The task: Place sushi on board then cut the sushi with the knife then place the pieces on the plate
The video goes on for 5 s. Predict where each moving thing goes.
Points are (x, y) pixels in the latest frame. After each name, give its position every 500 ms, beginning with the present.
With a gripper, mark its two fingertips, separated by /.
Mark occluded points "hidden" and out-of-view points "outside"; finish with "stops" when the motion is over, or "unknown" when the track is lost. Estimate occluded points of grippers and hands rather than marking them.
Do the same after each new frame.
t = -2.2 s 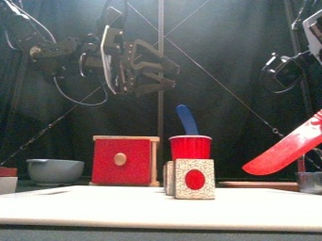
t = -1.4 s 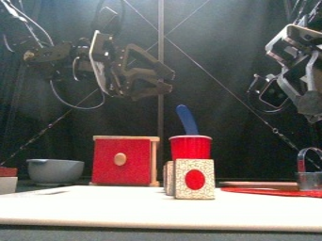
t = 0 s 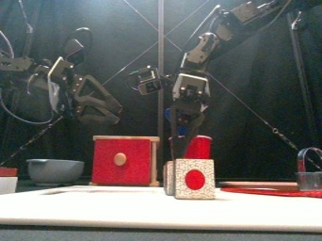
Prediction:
sushi piece with green centre: (178, 178) (176, 178) hidden hidden hidden (244, 152) (246, 169) (240, 180) stops
robot's left gripper: (106, 115)/(109, 102) (101, 124)/(103, 112) (101, 124)/(103, 112) (101, 125)/(103, 113) (100, 125)/(103, 112) (104, 122)/(107, 109) (109, 116)/(110, 102) (104, 125)/(104, 112) (103, 125)/(103, 112) (103, 126)/(105, 113) (101, 128)/(104, 114)
robot's right gripper: (176, 145)/(177, 152) (169, 153)/(172, 159) (167, 152)/(170, 158) (181, 163)/(182, 166) (194, 155)/(195, 159) (249, 136)/(254, 140) (238, 158)/(249, 162) (230, 160)/(249, 166) (230, 119)/(237, 132) (192, 134)/(192, 141) (174, 143)/(176, 149)

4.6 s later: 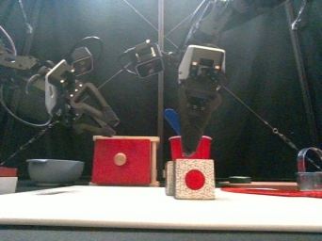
sushi piece with green centre: hidden hidden hidden hidden (237, 153) (251, 168) (254, 178) (253, 180) stops
robot's left gripper: (102, 127)/(105, 113) (100, 129)/(103, 115) (100, 130)/(102, 116) (97, 134)/(100, 120) (95, 135)/(99, 121) (95, 136)/(99, 122) stops
robot's right gripper: (187, 136)/(186, 143) (174, 143)/(176, 149) (172, 151)/(175, 158) (178, 162)/(180, 165) (227, 142)/(232, 147) (249, 155)/(258, 158) (244, 160)/(260, 164) (227, 129)/(236, 141) (192, 130)/(196, 137) (182, 133)/(180, 144) (182, 147)/(180, 156)

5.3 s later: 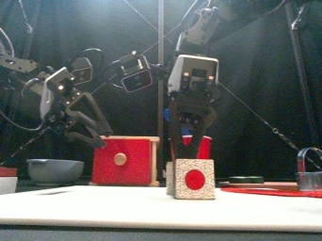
sushi piece with red centre: (184, 178) (210, 165) (259, 165) (275, 173) (278, 179) stops
sushi piece with red centre: (194, 179) (194, 179) (194, 179) (194, 179) (194, 179) (194, 179) (194, 179) (194, 179) (216, 167) (254, 147) (300, 157)
robot's left gripper: (94, 138)/(99, 124) (94, 138)/(98, 124) (106, 128)/(110, 113) (106, 129)/(111, 113) (106, 129)/(111, 113) (106, 129)/(111, 114) (103, 132)/(107, 118) (99, 136)/(104, 123) (97, 138)/(103, 124) (96, 139)/(101, 125) (98, 138)/(105, 126)
robot's right gripper: (181, 154)/(180, 160) (218, 146)/(221, 150) (263, 154)/(272, 155) (264, 157)/(278, 160) (252, 143)/(267, 148) (228, 106)/(232, 122) (189, 123)/(191, 138) (191, 148)/(191, 158) (202, 148)/(202, 155) (258, 131)/(263, 134) (304, 150)/(316, 152)

